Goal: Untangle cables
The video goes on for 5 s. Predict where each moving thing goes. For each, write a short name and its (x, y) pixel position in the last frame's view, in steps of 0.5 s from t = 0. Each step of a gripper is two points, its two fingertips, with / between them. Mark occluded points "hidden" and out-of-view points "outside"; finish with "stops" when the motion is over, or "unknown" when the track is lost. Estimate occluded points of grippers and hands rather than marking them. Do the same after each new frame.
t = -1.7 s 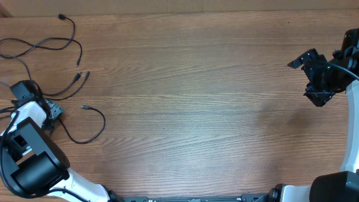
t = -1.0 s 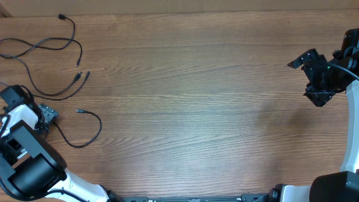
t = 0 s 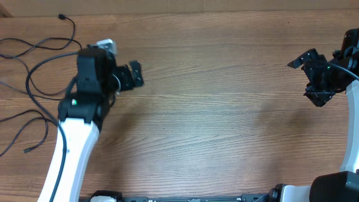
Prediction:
robot's left gripper: (111, 72)/(139, 66) (106, 91)/(138, 89) (109, 102)/(140, 99) (115, 104)/(145, 100) (122, 109)/(149, 106) (128, 101)/(154, 98) (115, 94)/(146, 91) (99, 128)/(132, 128) (94, 135)/(127, 133) stops

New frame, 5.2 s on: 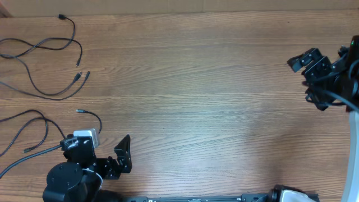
robot's right gripper: (288, 64)/(306, 89) (266, 78)/(295, 91) (272, 106)/(302, 113) (271, 111)/(301, 114) (266, 111)/(294, 112) (266, 109)/(295, 109) (264, 112)/(292, 113) (264, 112)/(293, 113) stops

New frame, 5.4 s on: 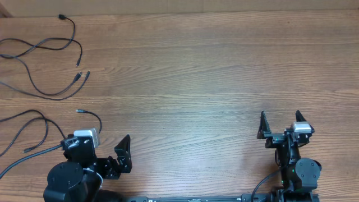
robot's left gripper: (94, 136)/(127, 135) (94, 139)/(127, 138) (91, 137)/(124, 134) (101, 114)/(132, 118) (102, 115)/(132, 118) (99, 117)/(128, 117) (94, 119)/(124, 117) stops

